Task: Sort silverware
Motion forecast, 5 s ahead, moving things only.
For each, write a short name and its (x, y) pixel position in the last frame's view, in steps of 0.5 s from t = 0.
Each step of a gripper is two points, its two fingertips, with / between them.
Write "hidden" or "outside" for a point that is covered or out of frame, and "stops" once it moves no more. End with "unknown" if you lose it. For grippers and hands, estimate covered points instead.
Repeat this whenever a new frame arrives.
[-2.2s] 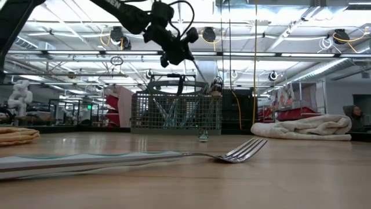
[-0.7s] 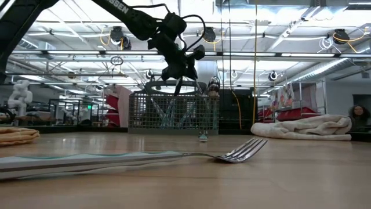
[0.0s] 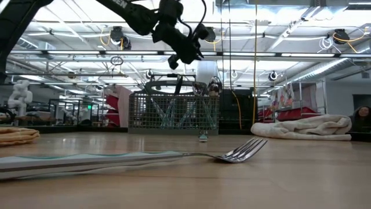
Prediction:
fork with white and teal handle: (125, 160) (125, 160) (125, 160) (125, 160) (125, 160) (125, 160) (125, 160) (142, 130) (175, 64) (200, 33) (210, 40)
robot's left gripper: (203, 56)/(200, 58) (190, 42)/(189, 45) (152, 7)/(153, 6) outside outside outside outside outside outside outside outside
robot's right gripper: outside outside outside outside (192, 54)/(187, 65) (187, 88)/(178, 92) (193, 162)/(182, 155) (206, 193)/(206, 193) (197, 56)/(197, 56) (215, 33)/(215, 33) (225, 26)/(225, 26)

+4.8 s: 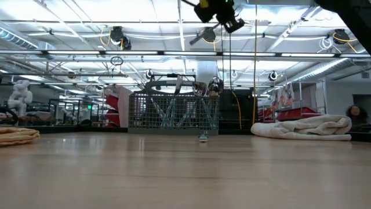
fork with white and teal handle: (209, 31) (211, 53) (210, 63) (205, 66) (199, 77) (195, 90) (193, 107) stops
robot's right gripper: (223, 21)/(223, 21) (219, 43)/(219, 43) (217, 55)/(217, 55) (211, 59)/(211, 59) (205, 71)/(205, 71) (203, 78)/(202, 78) (203, 79)/(198, 75) (205, 57)/(206, 50) (215, 88)/(226, 87) (196, 112)/(208, 113) (190, 132)/(202, 132)

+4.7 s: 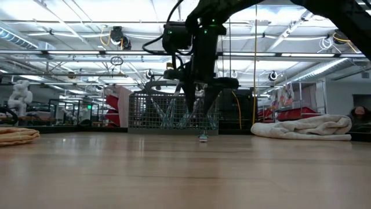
fork with white and teal handle: (203, 137) (203, 137) (203, 137) (195, 100) (184, 55) (182, 43) (193, 77) (190, 100) (186, 103) stops
robot's right gripper: (191, 114)/(203, 115) (195, 141)/(207, 140) (201, 146)/(202, 146) (174, 109)/(174, 109) (183, 25)/(183, 25) (180, 44)/(180, 44) (193, 67)/(193, 67) (190, 78)/(190, 79) (186, 73)/(193, 76) outside outside

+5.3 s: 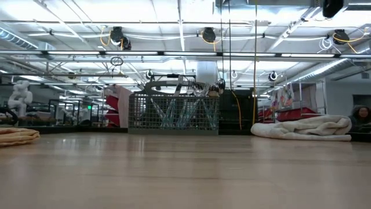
robot's left gripper: outside outside (63, 0)/outside (92, 27)/(89, 22) (97, 48)/(95, 44) stops
robot's right gripper: outside outside (318, 1)/(300, 14) outside/(303, 12) (325, 16)/(304, 26) (324, 26)/(303, 37) stops

